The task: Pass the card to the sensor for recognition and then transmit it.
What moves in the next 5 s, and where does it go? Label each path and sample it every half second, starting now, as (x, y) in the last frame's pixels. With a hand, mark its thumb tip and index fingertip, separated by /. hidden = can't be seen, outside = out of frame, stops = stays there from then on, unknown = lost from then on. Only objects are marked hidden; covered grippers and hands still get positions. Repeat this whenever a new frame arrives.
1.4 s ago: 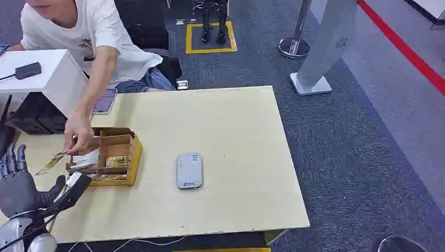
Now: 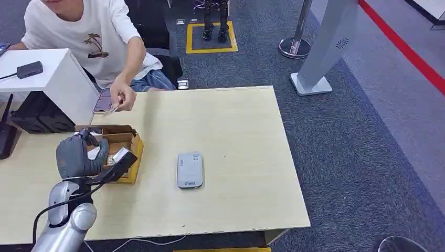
yellow printed card: (111, 111) (106, 120) (102, 129) (97, 139) (96, 137) (94, 136) (90, 134) (89, 131) (106, 130) (137, 134) (156, 143)
left robot hand: (104, 140)/(98, 132) (103, 142)/(87, 124) (101, 143)/(76, 116) (99, 145)/(65, 107) (97, 143)/(75, 115) (94, 140)/(81, 122) (88, 137)/(81, 128) (85, 134)/(82, 130) (102, 134)/(102, 128) (134, 136)/(135, 131) (155, 145)/(154, 139)
human hand on the right: (115, 107)/(118, 109) (113, 113)/(116, 116) (111, 120)/(114, 123) (108, 127)/(113, 129) (109, 127)/(113, 129) (111, 120)/(114, 123) (116, 103)/(118, 107) (124, 97)/(128, 101) (133, 101)/(139, 106) stops

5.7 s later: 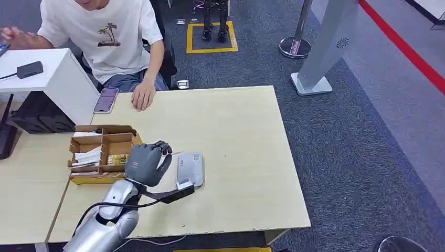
yellow printed card: (172, 154) (168, 163) (166, 162) (171, 150) (178, 152) (187, 157) (192, 160) (195, 162) (190, 164) (184, 165) (180, 165)
left robot hand: (170, 155)/(170, 149) (166, 165)/(166, 159) (165, 164)/(165, 158) (169, 152)/(169, 147) (176, 154)/(176, 148) (184, 159)/(184, 152) (190, 162)/(190, 155) (193, 165)/(193, 157) (187, 166)/(188, 159) (182, 167)/(182, 160) (178, 167)/(178, 161)
human hand on the right: (132, 102)/(134, 109) (113, 98)/(112, 105) (113, 97)/(111, 105) (112, 98)/(109, 105) (111, 98)/(109, 105) (111, 97)/(110, 105) (109, 97)/(108, 104) (109, 97)/(107, 103) (109, 97)/(108, 104) stops
human hand on the left: (7, 40)/(3, 31) (115, 78)/(120, 86) (111, 84)/(115, 88) outside outside outside outside outside outside outside outside

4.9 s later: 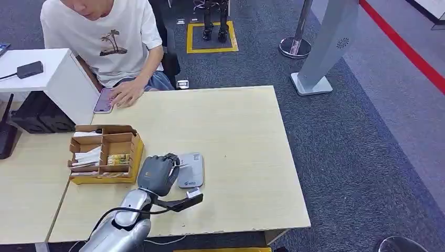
yellow printed card: (180, 166) (182, 164) (185, 165) (162, 149) (90, 115) (66, 124) (72, 128) (92, 118) (113, 109) (124, 103) (124, 103)
left robot hand: (177, 168)/(178, 162) (180, 166)/(180, 159) (182, 167)/(182, 161) (159, 151)/(158, 145) (89, 119)/(82, 112) (67, 127)/(50, 119) (67, 134)/(48, 123) (66, 136)/(48, 112) (66, 137)/(49, 101) (68, 138)/(54, 92) (77, 140)/(69, 94)
human hand on the right: (111, 97)/(111, 105) (111, 96)/(110, 104) (111, 97)/(110, 105) (111, 96)/(111, 104) (105, 99)/(107, 106) (76, 115)/(77, 123) (81, 117)/(82, 123) (98, 108)/(99, 114) (115, 99)/(117, 105) (125, 95)/(126, 100) (124, 94)/(124, 99)

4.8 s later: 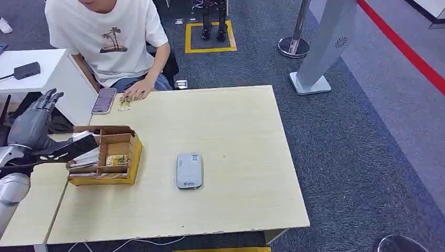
left robot hand: (72, 139)/(63, 93) (83, 141)/(79, 96) (67, 140)/(73, 98) (44, 145)/(57, 104) (50, 178)/(58, 133) (63, 191)/(66, 147) (67, 193)/(69, 148) (72, 192)/(70, 147) (76, 188)/(76, 162) (79, 196)/(74, 154) (76, 187)/(73, 155)
human hand on the right: (124, 95)/(123, 100) (123, 93)/(126, 98) (120, 39)/(120, 37) (119, 9)/(117, 0) (120, 9)/(119, 0) (120, 8)/(118, 0) (118, 8)/(117, 0) stops

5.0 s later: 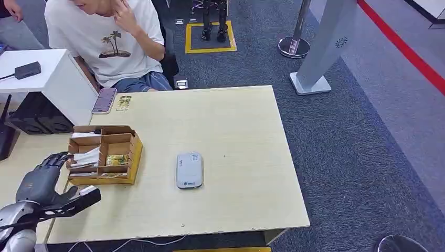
pale printed card: (83, 175) (83, 173) (83, 172) (83, 172) (83, 171) (83, 171) (82, 168) (88, 167) (88, 167) (88, 167) (82, 166)
left robot hand: (76, 187)/(73, 155) (73, 181)/(71, 154) (71, 178)/(69, 153) (73, 182)/(68, 149) (75, 186)/(67, 146) (75, 187)/(66, 146) (67, 173)/(68, 168) (68, 173)/(69, 169) (68, 173)/(69, 169) (73, 183)/(66, 152) (75, 186)/(65, 144)
human hand on the right: (116, 10)/(115, 0) (116, 11)/(115, 0) (116, 11)/(115, 1) (116, 11)/(117, 2) (117, 12)/(119, 3) (113, 36)/(111, 38) (133, 99)/(135, 105) (131, 99)/(133, 105) (113, 90)/(113, 95) (93, 146)/(97, 153) (78, 164)/(85, 169)

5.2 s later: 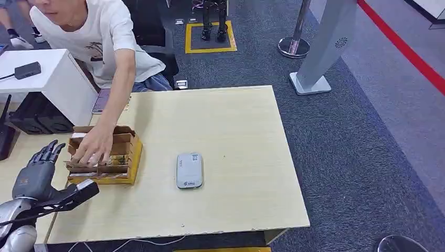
pale printed card: (78, 165) (81, 165) (78, 162) (82, 173) stops
left robot hand: (75, 185)/(65, 143) (75, 185)/(65, 143) (75, 185)/(65, 143) (75, 185)/(65, 143) (75, 185)/(65, 143) (74, 182)/(64, 142) (73, 179)/(63, 140) (73, 177)/(62, 139) (73, 176)/(63, 140) (73, 175)/(65, 143) (72, 172)/(69, 152)
human hand on the right: (73, 160)/(81, 165) (79, 163)/(87, 166) (72, 156)/(78, 163) (79, 154)/(87, 158) (114, 95)/(116, 100) (129, 97)/(132, 103) (144, 100)/(147, 107) (153, 102)/(156, 109) stops

